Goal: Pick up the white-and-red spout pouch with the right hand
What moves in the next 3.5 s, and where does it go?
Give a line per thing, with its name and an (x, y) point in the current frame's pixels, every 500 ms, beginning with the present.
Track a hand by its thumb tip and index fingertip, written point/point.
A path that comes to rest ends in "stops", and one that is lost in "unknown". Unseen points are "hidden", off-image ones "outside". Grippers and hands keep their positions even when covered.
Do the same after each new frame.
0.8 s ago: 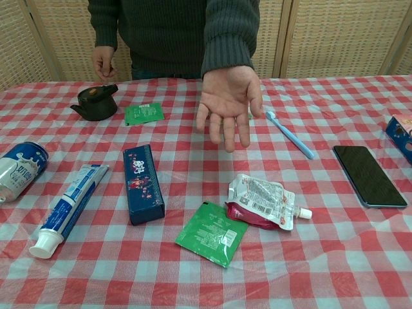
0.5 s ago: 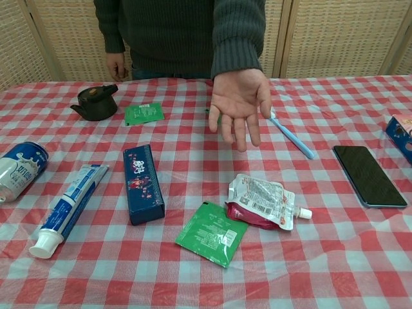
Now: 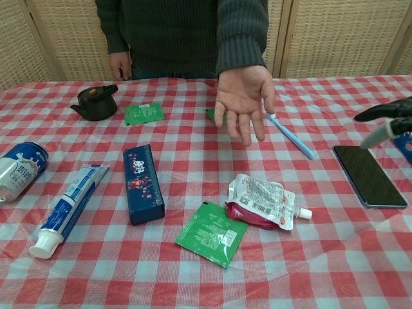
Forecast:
white-and-red spout pouch: (263, 203) (263, 203) (263, 203) (260, 206) (253, 192) (248, 114) (267, 83) (279, 80)
five-fingered robot hand: (411, 207)/(362, 146) (345, 231)/(279, 176) (289, 223)/(237, 179) (262, 213)/(238, 181) (240, 187)/(240, 164) (234, 106)/(238, 82) (249, 51)/(240, 28) (258, 23)/(235, 0)
human hand on the right: (270, 112)/(261, 140) (261, 109)/(252, 136) (254, 108)/(244, 135) (250, 108)/(241, 134) (250, 107)/(241, 133) (261, 99)/(252, 127) (277, 86)/(270, 120) (290, 77)/(285, 117)

